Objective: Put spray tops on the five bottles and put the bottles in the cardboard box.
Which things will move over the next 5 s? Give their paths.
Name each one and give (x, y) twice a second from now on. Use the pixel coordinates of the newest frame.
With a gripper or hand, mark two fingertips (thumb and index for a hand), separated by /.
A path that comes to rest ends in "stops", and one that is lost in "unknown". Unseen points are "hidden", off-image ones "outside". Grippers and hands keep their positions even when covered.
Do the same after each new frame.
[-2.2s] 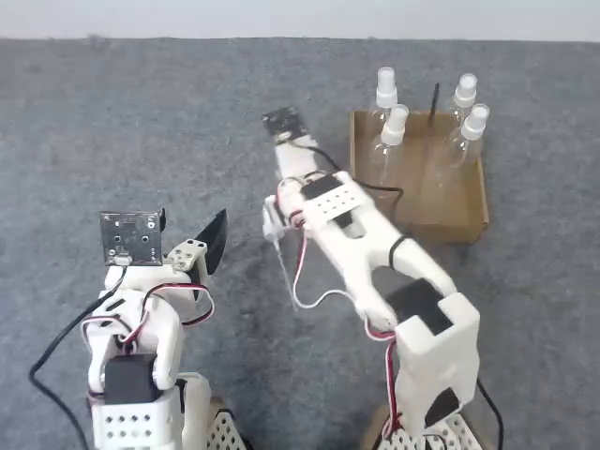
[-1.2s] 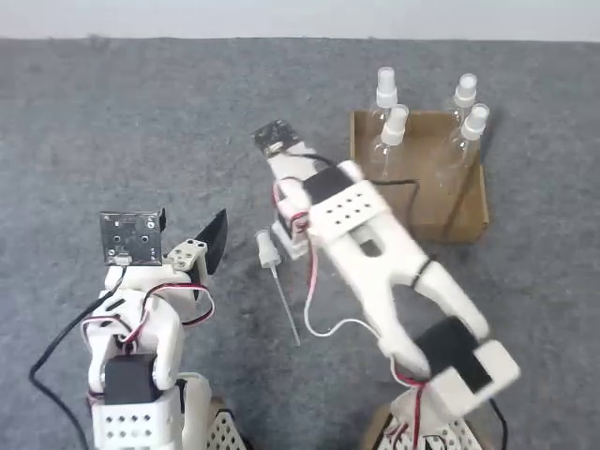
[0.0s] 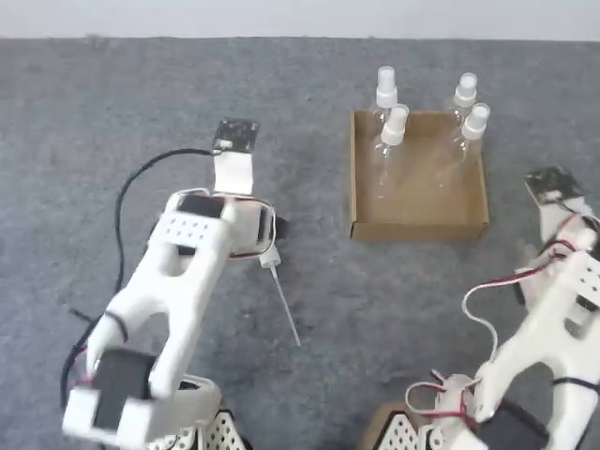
white spray top with tube: (275, 270) (275, 270) (264, 273) (260, 275) (260, 275) (257, 274) (255, 274) (254, 275) (251, 271) (247, 266) (243, 261)
left gripper: (239, 225)/(287, 225) (255, 248)/(290, 257) (259, 249)/(285, 260) (261, 249)/(283, 260) (261, 248)/(282, 258) (261, 246)/(281, 256) (260, 246)/(280, 257) (260, 247)/(279, 258) (256, 242)/(276, 252) (252, 235)/(273, 245) (248, 228)/(269, 237)
right gripper: (520, 300)/(556, 286) (527, 311)/(562, 300) (528, 313)/(564, 301) (529, 312)/(565, 301) (530, 309)/(566, 300) (531, 308)/(566, 299) (530, 309)/(565, 300) (528, 310)/(564, 301) (527, 306)/(563, 296) (527, 300)/(562, 291) (526, 294)/(562, 285)

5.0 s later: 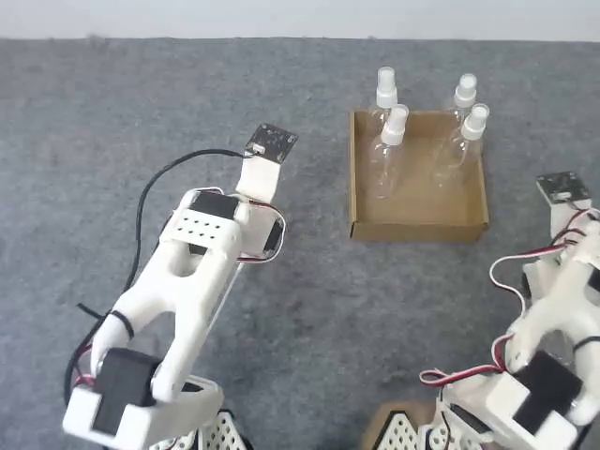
white spray top with tube: (243, 261) (239, 268) (236, 273) (217, 250) (166, 187) (156, 147) (183, 134) (215, 141) (248, 182) (259, 208) (261, 217)
clear plastic bottle: (553, 326) (554, 311) (555, 297) hidden hidden hidden hidden (265, 260) (273, 259) (277, 257) (277, 258)
left gripper: (248, 228)/(269, 237) (245, 233)/(266, 242) (242, 237)/(264, 246) (222, 206)/(243, 211) (158, 148)/(184, 148) (137, 113)/(166, 111) (159, 96)/(187, 92) (192, 102)/(217, 98) (232, 147)/(254, 148) (246, 171)/(270, 175) (243, 167)/(269, 172)
right gripper: (526, 294)/(562, 285) (520, 293)/(555, 280) (516, 286)/(551, 271) (458, 255)/(494, 243) (338, 252)/(371, 233) (271, 260)/(301, 233) (250, 260)/(279, 229) (238, 260)/(266, 226) (243, 262)/(271, 227) (247, 262)/(276, 227) (248, 261)/(277, 227)

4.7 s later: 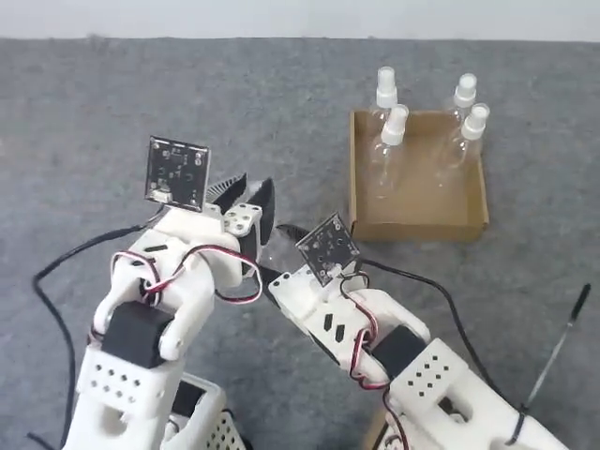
white spray top with tube: (260, 214) (262, 219) (265, 224) (267, 233) (267, 233) (270, 217) (273, 197) (276, 177) (294, 181) (440, 128) (439, 130)
clear plastic bottle: (277, 257) (277, 258) (277, 259) (278, 262) (278, 262) (280, 249) (283, 233) (285, 217) (300, 218) (430, 164) (428, 164)
left gripper: (247, 173)/(272, 178) (241, 163)/(267, 168) (236, 152)/(262, 158) (234, 171)/(258, 177) (222, 171)/(247, 176) (225, 185)/(260, 200) (232, 202)/(279, 229) (239, 220)/(298, 258) (240, 224)/(304, 261) (238, 228)/(294, 248) (237, 228)/(246, 231)
right gripper: (247, 261)/(277, 226) (248, 261)/(277, 229) (248, 262)/(278, 231) (249, 262)/(279, 232) (249, 259)/(280, 231) (251, 243)/(283, 217) (252, 224)/(287, 199) (254, 205)/(291, 182) (268, 203)/(307, 182) (408, 150)/(449, 147) (408, 152)/(448, 149)

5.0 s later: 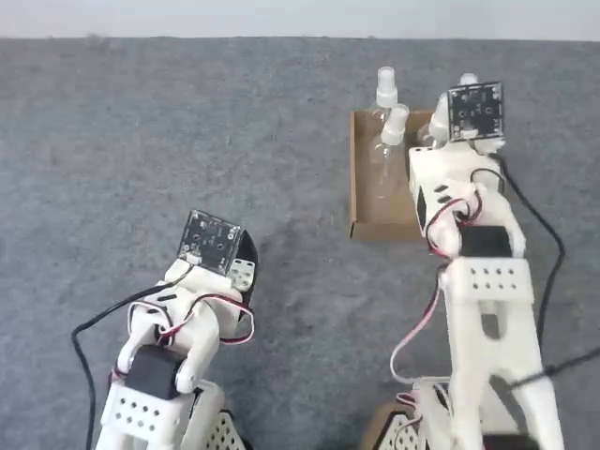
white spray top with tube: (439, 130) (437, 144) (436, 156) (436, 158) (437, 160) (437, 161) (438, 164) (441, 169) stops
clear plastic bottle: (428, 164) (428, 176) (428, 186) (428, 189) (428, 191) (428, 192) hidden hidden (432, 201) stops
left gripper: (237, 228)/(246, 231) (238, 228)/(246, 231) (238, 229)/(247, 232) (238, 229)/(247, 232) (238, 229)/(247, 232) (238, 229)/(247, 232) (238, 229)/(247, 232) (238, 230)/(247, 233) (238, 230)/(247, 233) (201, 217)/(209, 218) (164, 225)/(172, 225)
right gripper: (408, 152)/(448, 149) (408, 158)/(447, 156) (409, 163)/(447, 162) (408, 163)/(449, 163) (408, 163)/(452, 163) (408, 163)/(453, 163) (411, 160)/(455, 160) (415, 155)/(457, 155) (424, 170)/(459, 168) (425, 211)/(447, 208) (419, 255)/(434, 252)

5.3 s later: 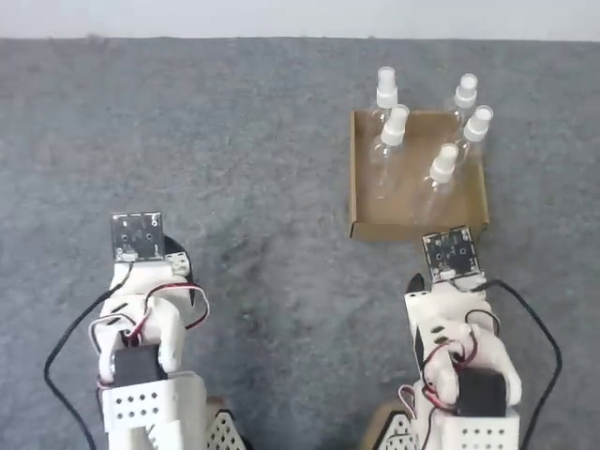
left gripper: (157, 234)/(165, 234) (160, 233)/(169, 233) (164, 243)/(172, 243) (167, 253)/(175, 253) (170, 258)/(178, 259) (173, 258)/(181, 258) (177, 257)/(185, 258) (183, 256)/(191, 257) stops
right gripper: (418, 274)/(431, 271) (411, 296)/(423, 292) stops

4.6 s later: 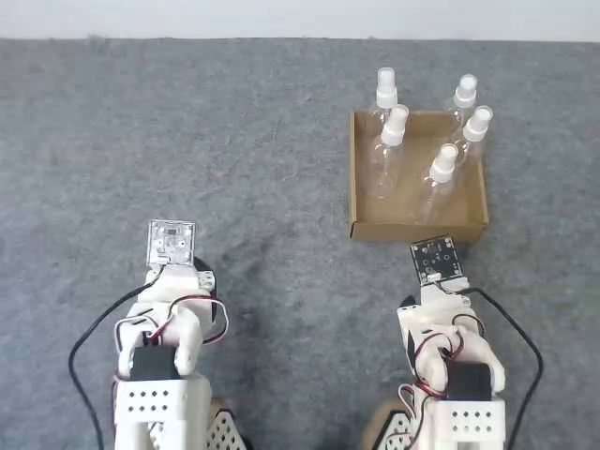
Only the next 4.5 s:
white spray top with tube: (442, 172) (442, 172) (442, 172) (442, 172) (442, 172) (442, 172) hidden hidden (330, 71) hidden
clear plastic bottle: (432, 201) (432, 201) (432, 201) (432, 201) (432, 201) (432, 201) hidden (437, 186) (429, 165) (442, 181)
clear bottle with spray top: (382, 114) (382, 114) (382, 114) (382, 114) (382, 114) (382, 114) (383, 115) (378, 122) (322, 109) (297, 217)
clear bottle with spray top: (387, 154) (387, 154) (387, 154) (387, 154) (387, 154) (387, 154) hidden hidden (394, 188) (392, 199)
clear bottle with spray top: (457, 117) (457, 117) (457, 117) (457, 117) (457, 117) hidden (457, 114) (461, 107) (536, 73) (528, 176)
clear bottle with spray top: (464, 149) (464, 149) (464, 149) (464, 149) (464, 149) hidden (461, 144) (464, 132) (538, 103) (537, 207)
hand on the left: outside outside outside outside outside (478, 80)/(442, 39) (440, 89)/(401, 58) (409, 109)/(375, 81) (366, 83)/(326, 59) (327, 164)/(291, 144)
hand on the right: outside outside outside outside outside (544, 116)/(502, 56) (504, 127)/(473, 90) (484, 126)/(464, 101) outside (534, 234)/(538, 206)

